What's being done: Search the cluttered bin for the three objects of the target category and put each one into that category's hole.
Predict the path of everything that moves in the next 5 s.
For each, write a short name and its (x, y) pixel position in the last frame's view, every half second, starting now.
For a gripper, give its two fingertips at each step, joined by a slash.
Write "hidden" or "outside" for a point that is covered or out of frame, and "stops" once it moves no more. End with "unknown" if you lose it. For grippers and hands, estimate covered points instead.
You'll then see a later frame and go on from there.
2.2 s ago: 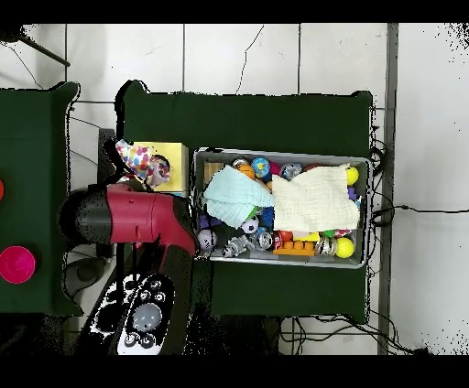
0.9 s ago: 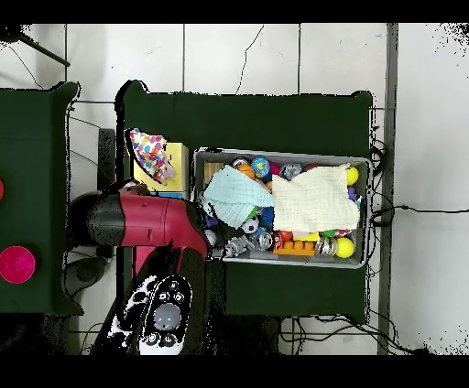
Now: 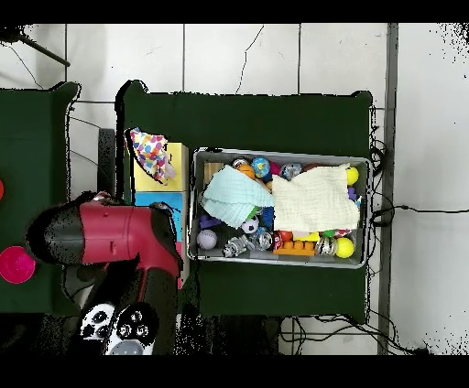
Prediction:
gripper: (121, 205)/(135, 215) (100, 216)/(116, 226) (108, 188)/(124, 199) (132, 170)/(132, 170) (147, 154)/(147, 154) (176, 148)/(176, 148) (185, 148)/(185, 148) (172, 149)/(172, 149) (159, 152)/(159, 152) (165, 143)/(165, 143) (173, 138)/(173, 138)

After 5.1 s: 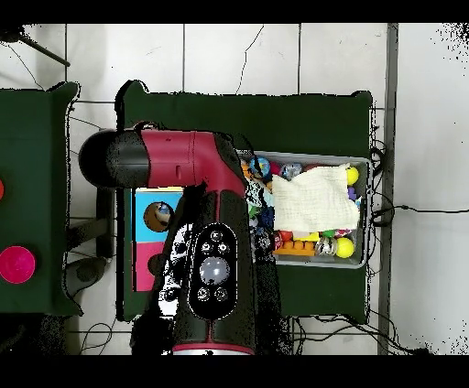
colorful polka-dot cloth: hidden hidden (137, 159) (134, 160) (133, 160) (132, 160) (131, 161) (125, 171) (126, 170) (127, 168) (128, 165)
gripper: (174, 139)/(174, 139) (167, 144)/(167, 144) (154, 155)/(154, 155) (160, 152)/(160, 152) (161, 153)/(161, 153) (160, 154)/(160, 154) (159, 161)/(159, 161) (159, 167)/(159, 167) (166, 164)/(166, 164) (173, 168)/(173, 168) (173, 167)/(173, 167)

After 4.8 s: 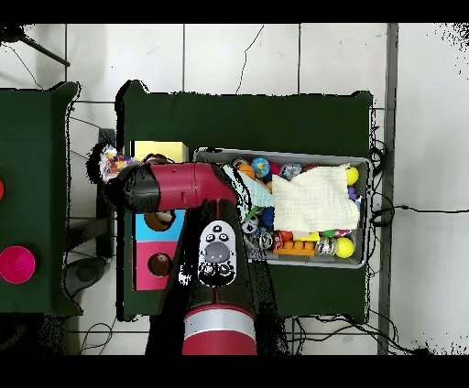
gripper: (173, 167)/(173, 167) (173, 167)/(173, 167) (171, 167)/(171, 167) (171, 166)/(171, 166) (171, 166)/(171, 166) (166, 168)/(166, 168) (168, 171)/(168, 171) (173, 155)/(173, 155) (172, 157)/(172, 157) (169, 165)/(169, 165) (172, 160)/(172, 160)

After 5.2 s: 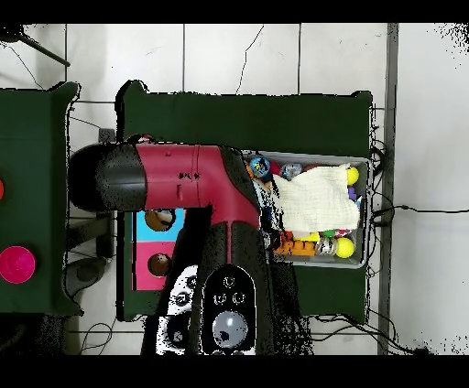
colorful polka-dot cloth: hidden (135, 163) (135, 163) (135, 163) (135, 163) (135, 163) (135, 163) (135, 163) (135, 163) (139, 158) (146, 149)
gripper: (172, 153)/(172, 153) (167, 157)/(167, 157) (155, 182)/(155, 182) (146, 201)/(146, 201) (149, 203)/(149, 203) (152, 201)/(152, 201) (149, 200)/(149, 200) (128, 198)/(128, 198) (128, 187)/(128, 187) (163, 168)/(163, 168) (169, 162)/(169, 162)

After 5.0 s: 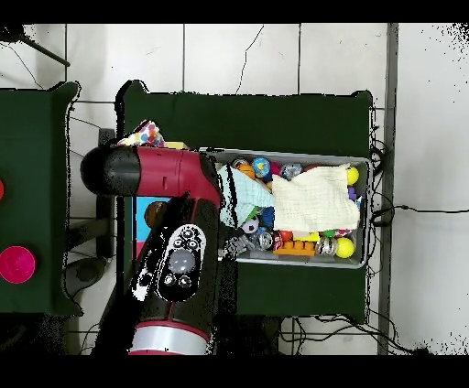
colorful polka-dot cloth: (147, 148) (142, 149) (144, 149) (157, 142) (172, 141) (172, 152) (161, 155) (157, 152) stops
gripper: (169, 162)/(169, 162) (146, 160)/(146, 160) (131, 161)/(131, 161) (157, 143)/(157, 143) (180, 141)/(180, 141) (174, 156)/(174, 156) (144, 191)/(144, 191) (138, 201)/(138, 201) (138, 201)/(138, 201) (138, 201)/(138, 201) (141, 200)/(141, 200)

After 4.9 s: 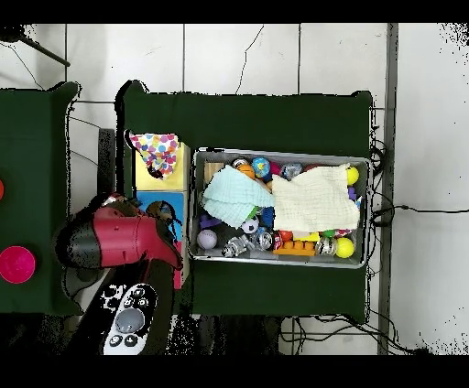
gripper: (141, 201)/(141, 201) (140, 201)/(140, 201) (143, 203)/(143, 203) (161, 182)/(161, 182) (164, 168)/(164, 168) (153, 161)/(153, 161) (150, 151)/(150, 151) (157, 139)/(157, 139) (165, 130)/(165, 130) (170, 129)/(170, 129) (171, 130)/(171, 130)

